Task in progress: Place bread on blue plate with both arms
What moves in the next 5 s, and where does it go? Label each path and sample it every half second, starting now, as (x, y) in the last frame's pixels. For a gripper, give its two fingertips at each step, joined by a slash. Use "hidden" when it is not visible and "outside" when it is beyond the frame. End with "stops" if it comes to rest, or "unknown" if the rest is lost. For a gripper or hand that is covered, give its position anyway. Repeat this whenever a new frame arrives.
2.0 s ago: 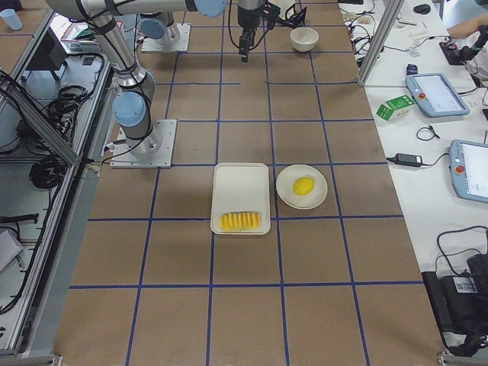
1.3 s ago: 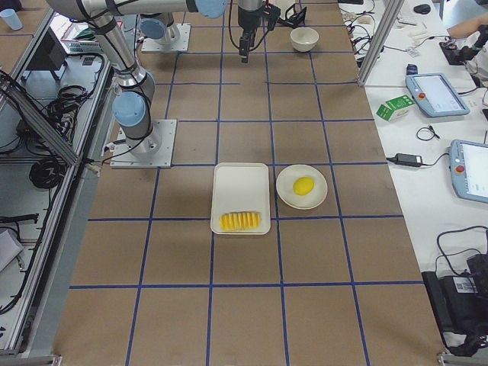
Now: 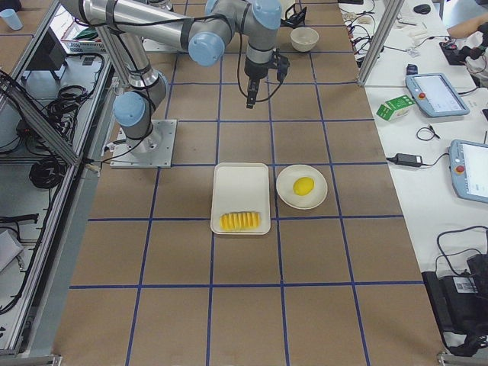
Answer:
ridged yellow bread: (240, 221) (240, 221) (240, 221) (240, 221) (239, 221) (237, 214) (234, 205) (237, 185) (245, 155) (255, 115) (255, 100)
robot's right gripper: (252, 88)/(249, 105) (250, 129)/(250, 149) (249, 175)/(249, 197) (249, 198)/(250, 220) (249, 208)/(249, 229) (244, 212)/(244, 228) (239, 208)/(238, 213) (244, 184)/(244, 188) (254, 147)/(253, 149) (262, 113)/(262, 115) (261, 98)/(261, 100)

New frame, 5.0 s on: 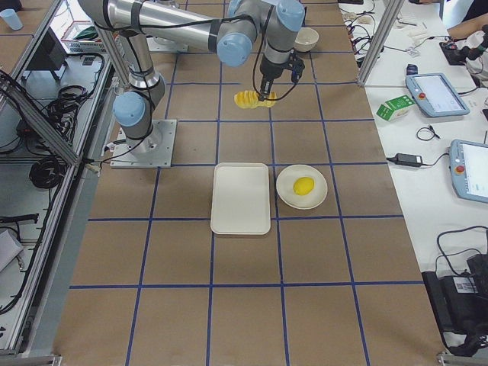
ridged yellow bread: (255, 99) (258, 92) (261, 86) (265, 80) (269, 76) (271, 75) (271, 77) stops
robot's left gripper: outside (266, 26)/(266, 26) (269, 54)/(269, 54) (269, 68)/(269, 68) (274, 58)/(275, 61) (273, 26)/(276, 34) (265, 4)/(267, 12) outside/(260, 3) outside/(259, 2) outside/(263, 1) outside/(263, 0)
robot's right gripper: (261, 98)/(261, 100) (264, 93)/(263, 95) (269, 85)/(269, 87) (269, 76)/(269, 78) (274, 74)/(274, 75) (274, 71)/(274, 72) (274, 69)/(273, 70) (273, 72)/(273, 74) (275, 66)/(273, 78) (285, 62)/(283, 75) (282, 55)/(279, 70)

